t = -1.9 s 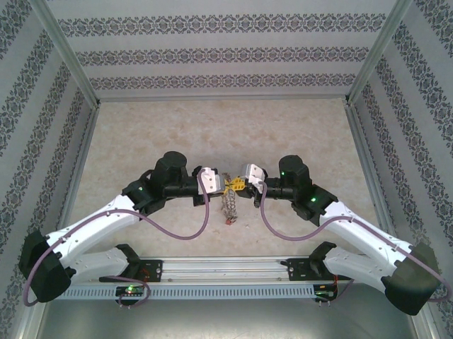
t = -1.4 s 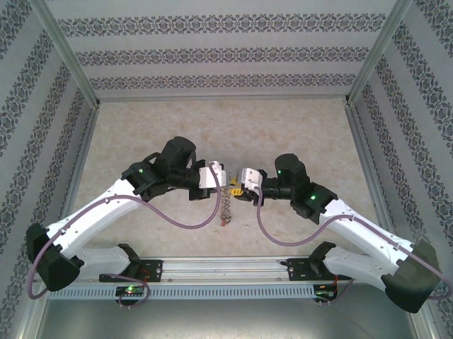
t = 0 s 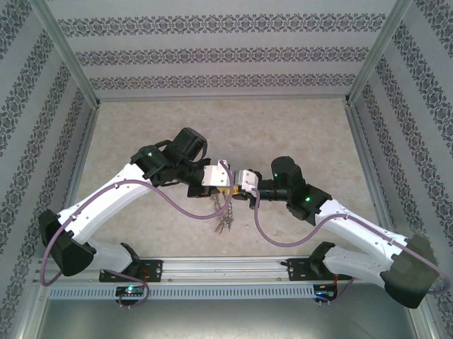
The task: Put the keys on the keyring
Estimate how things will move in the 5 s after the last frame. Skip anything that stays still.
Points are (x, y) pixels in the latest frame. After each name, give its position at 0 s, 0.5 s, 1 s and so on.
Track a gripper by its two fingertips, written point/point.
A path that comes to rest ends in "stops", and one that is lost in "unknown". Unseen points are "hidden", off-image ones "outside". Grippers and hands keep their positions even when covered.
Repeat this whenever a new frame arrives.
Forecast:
robot's left gripper: (223, 188)/(223, 189) (219, 184)/(218, 192) (222, 185)/(222, 185) (218, 187)/(218, 188) (214, 187)/(213, 188) (216, 187)/(216, 188) (221, 186)/(221, 187) (222, 186)/(222, 186) (221, 177)/(221, 185) (226, 180)/(226, 184) (223, 184)/(223, 184)

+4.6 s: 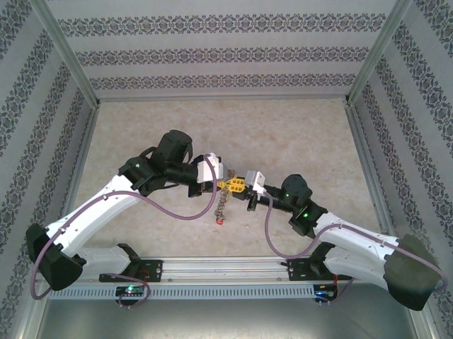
robot's left gripper: (226, 181)/(226, 185) (221, 184)/(221, 185) (216, 188)/(216, 189) (216, 187)/(216, 187) (216, 186)/(216, 186) (218, 185)/(218, 186) (218, 182)/(218, 188) (216, 184)/(216, 189) (217, 181)/(216, 187) stops
robot's right gripper: (226, 184)/(226, 184) (225, 187)/(227, 182) (221, 186)/(222, 180) (220, 192)/(222, 183) (220, 192)/(221, 184) (219, 189)/(220, 185) (220, 186)/(220, 186) stops

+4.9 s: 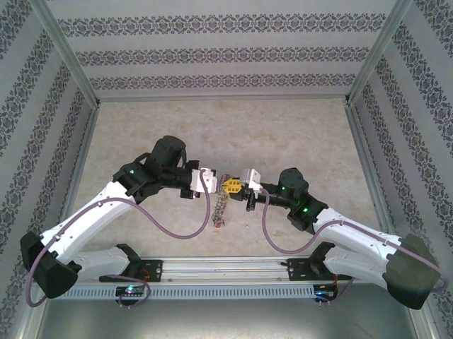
robot's right gripper: (223, 187)/(223, 187) (224, 185)/(224, 185) (225, 179)/(225, 179) (218, 179)/(218, 179) (219, 175)/(219, 175) (220, 178)/(220, 178) (220, 182)/(220, 182) (220, 185)/(220, 185) (220, 186)/(220, 186) (219, 185)/(219, 185) (222, 187)/(224, 180)

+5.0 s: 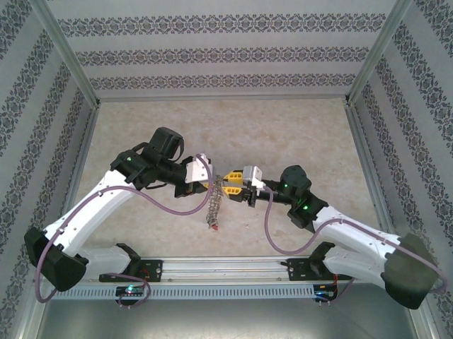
robot's right gripper: (222, 187)/(223, 180) (218, 190)/(220, 181) (213, 190)/(215, 183) (214, 188)/(215, 185) (217, 188)/(217, 188) (219, 185)/(219, 185) (219, 185)/(219, 185) (219, 190)/(220, 184) (214, 188)/(215, 181) (211, 189)/(211, 184) (211, 187)/(211, 187)

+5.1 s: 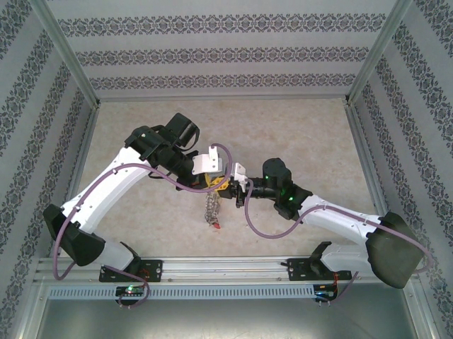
large metal keyring with small rings: (213, 198) (214, 200) (211, 202) (206, 199) (205, 201) (203, 197) stops
robot's left gripper: (209, 185)/(209, 186) (209, 182)/(208, 188) (210, 185)/(210, 185) (204, 187)/(204, 188) (203, 186)/(203, 187) (203, 187)/(203, 187) (203, 183)/(203, 190) (198, 178)/(200, 189) (205, 180)/(205, 185) (204, 181)/(204, 189) (204, 184)/(204, 185)

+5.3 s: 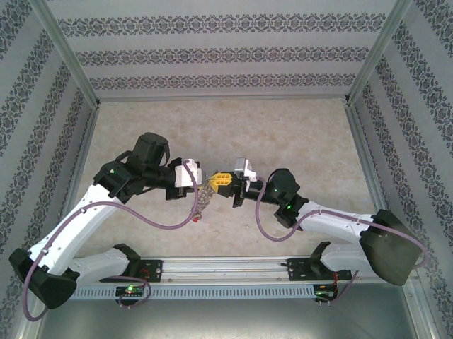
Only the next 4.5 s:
large metal keyring with small rings: (205, 195) (209, 199) (209, 201) (211, 202) (213, 203) (214, 203) (213, 202) (213, 201) (215, 199) (216, 198)
key with red tag: hidden hidden (202, 191) (207, 194) (211, 197) (212, 196) (211, 194) (209, 192) stops
robot's left gripper: (203, 184)/(203, 185) (202, 184)/(202, 184) (199, 179)/(199, 180) (200, 177)/(200, 186) (203, 184)/(206, 198) (209, 184)/(210, 200) (210, 186)/(211, 201) (212, 190)/(212, 201) (213, 194)/(213, 198) (211, 195)/(211, 195)
robot's right gripper: (210, 181)/(210, 181) (209, 183)/(209, 183) (208, 188)/(208, 188) (208, 189)/(208, 189) (216, 188)/(216, 188) (216, 188)/(216, 188) stops

